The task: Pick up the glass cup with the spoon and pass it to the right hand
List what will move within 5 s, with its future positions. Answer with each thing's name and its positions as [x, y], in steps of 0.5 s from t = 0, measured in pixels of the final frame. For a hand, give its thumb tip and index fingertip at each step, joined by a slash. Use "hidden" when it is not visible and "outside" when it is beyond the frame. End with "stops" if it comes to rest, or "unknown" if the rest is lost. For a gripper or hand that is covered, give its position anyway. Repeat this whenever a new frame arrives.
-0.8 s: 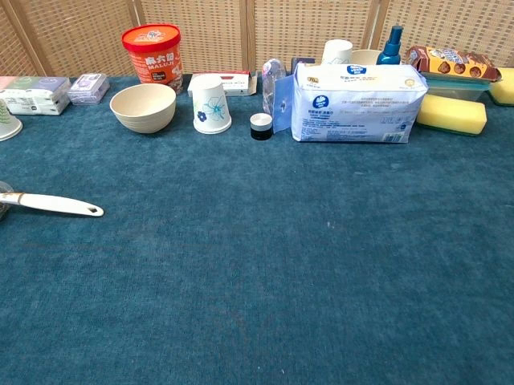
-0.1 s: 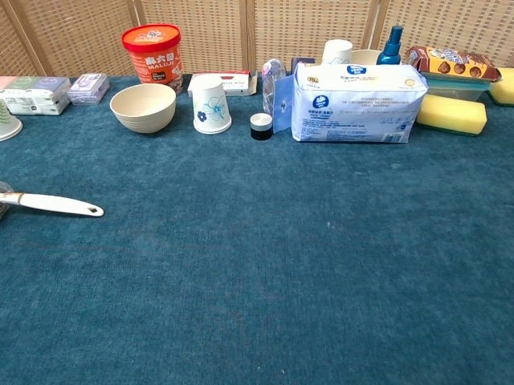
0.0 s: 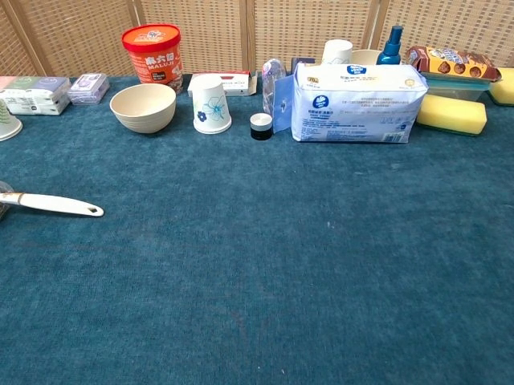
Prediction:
steel wool scrubber with white handle: [24, 201] [24, 201] [29, 199] [32, 200] [37, 180] [83, 142] [187, 135] [278, 138] [336, 133] [349, 127] [354, 124]
left robot hand: outside outside [0, 223]/[12, 166] [0, 225]/[11, 178] [0, 209]/[15, 168] [34, 177]/[65, 128] [126, 171]/[163, 117] [213, 174]/[241, 117] [269, 170]/[288, 110] [280, 168]/[298, 105] [286, 168]/[303, 103]
right robot hand: outside outside outside outside outside outside [496, 158]/[448, 50] [492, 157]/[443, 51] [475, 158]/[424, 54] [423, 166]/[372, 60] [381, 145]/[345, 62]

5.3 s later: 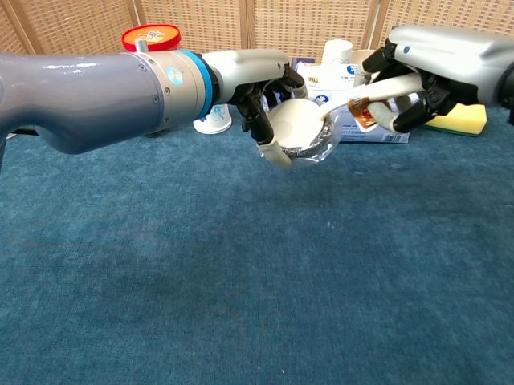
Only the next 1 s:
steel wool scrubber with white handle: [352, 115] [358, 120] [374, 127]
left robot hand: [290, 166]/[304, 100] [292, 168]/[312, 104] [272, 152]/[304, 67]
right robot hand: [370, 107]/[357, 83] [375, 115]/[362, 95] [394, 120]/[381, 100]

